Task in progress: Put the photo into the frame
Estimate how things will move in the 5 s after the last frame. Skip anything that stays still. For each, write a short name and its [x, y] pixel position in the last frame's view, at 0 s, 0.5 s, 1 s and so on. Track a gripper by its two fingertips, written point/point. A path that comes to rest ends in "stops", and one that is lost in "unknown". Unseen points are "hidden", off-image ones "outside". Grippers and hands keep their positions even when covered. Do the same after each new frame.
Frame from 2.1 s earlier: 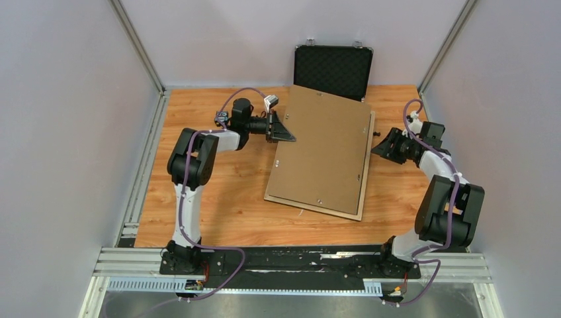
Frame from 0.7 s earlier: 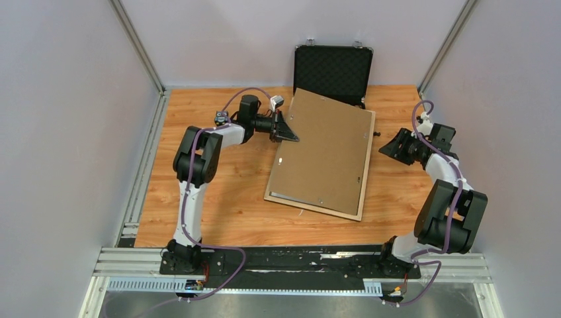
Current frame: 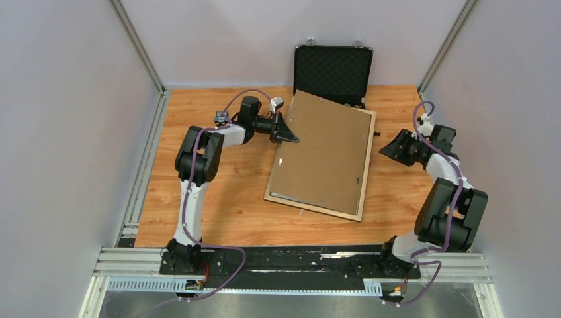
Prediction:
robot's right gripper: [380, 151]/[388, 155] [377, 154]/[385, 158] [369, 152]/[376, 156] [363, 152]/[370, 156] stops

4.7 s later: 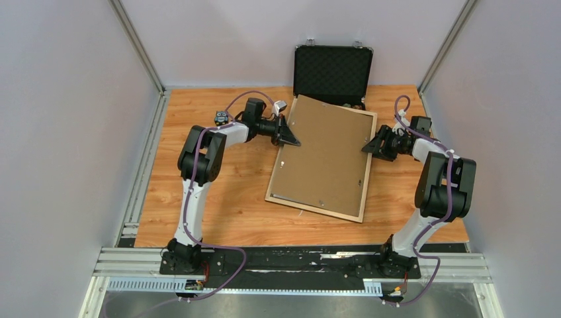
robot's left gripper: [301, 145]/[301, 145] [298, 149]/[303, 145] [296, 148]/[306, 142] [291, 148]/[304, 144] [288, 148]/[302, 145] stops

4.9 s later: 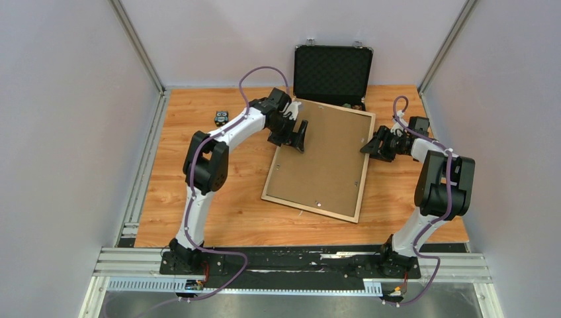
robot's left gripper: [286, 147]/[303, 151] [285, 147]/[303, 151] [283, 142]/[302, 147] [285, 139]/[303, 144] [290, 122]/[308, 129] [292, 117]/[309, 125] [295, 116]/[312, 124] stops

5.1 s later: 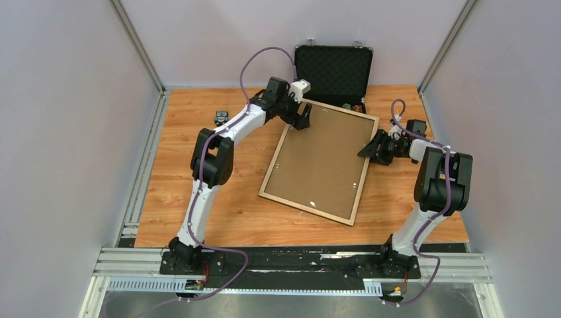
wooden picture frame: [322, 159] [322, 159] [324, 160] [324, 160] [324, 160] [324, 160] [322, 161] [322, 161] [323, 162] [321, 163] [304, 164]
brown backing board: [322, 159] [322, 159] [324, 160] [324, 160] [324, 160] [324, 160] [322, 161] [322, 161] [323, 162] [321, 163] [304, 164]
robot's left gripper: [297, 117]/[311, 127] [297, 117]/[311, 129] [300, 119]/[313, 132] [328, 145]/[335, 161] [312, 137]/[325, 151] [269, 125]/[287, 132] [271, 143]/[286, 149] [276, 153]/[286, 157] [280, 156]/[287, 158] [278, 159]/[284, 161] [262, 164]/[268, 166]
robot's right gripper: [358, 154]/[366, 159] [358, 154]/[366, 158] [358, 154]/[365, 160] [358, 154]/[365, 160] [359, 153]/[367, 159] [361, 153]/[368, 159] [364, 154]/[368, 157] [364, 154]/[367, 157] [365, 154]/[368, 157] [364, 152]/[367, 154] [348, 153]/[351, 155]

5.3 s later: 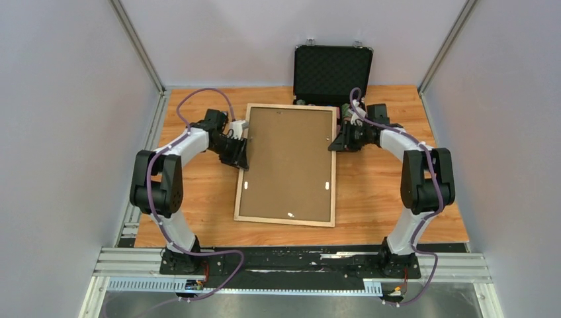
wooden picture frame: [288, 164] [263, 169] [253, 174] [250, 182] stops
brown backing board: [288, 164] [263, 169] [253, 174] [250, 182] stops
robot's left gripper: [243, 167]/[249, 169] [217, 179]/[224, 180] [208, 182]/[214, 183] [211, 180]/[217, 182] [209, 175]/[221, 177] [197, 164]/[215, 169] [194, 169]/[211, 172] [197, 169]/[211, 171] [198, 166]/[209, 166] [199, 166]/[205, 166] [200, 166]/[204, 166]
robot's right gripper: [329, 149]/[332, 150] [299, 147]/[302, 147] [288, 149]/[291, 149] [284, 156]/[288, 156] [281, 156]/[289, 155] [286, 148]/[297, 145] [284, 143]/[295, 139] [284, 152]/[294, 149] [279, 151]/[289, 148] stops

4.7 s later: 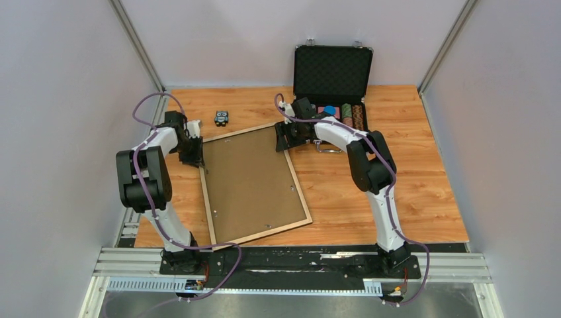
robot's right gripper: [278, 151]/[288, 147] [276, 148]/[286, 144] [276, 148]/[286, 144] [279, 149]/[287, 144] [281, 149]/[287, 145] [283, 147]/[287, 145] [283, 147]/[290, 143] [283, 147]/[286, 144] [280, 144]/[286, 140] [281, 147]/[290, 141] [286, 147]/[298, 139]

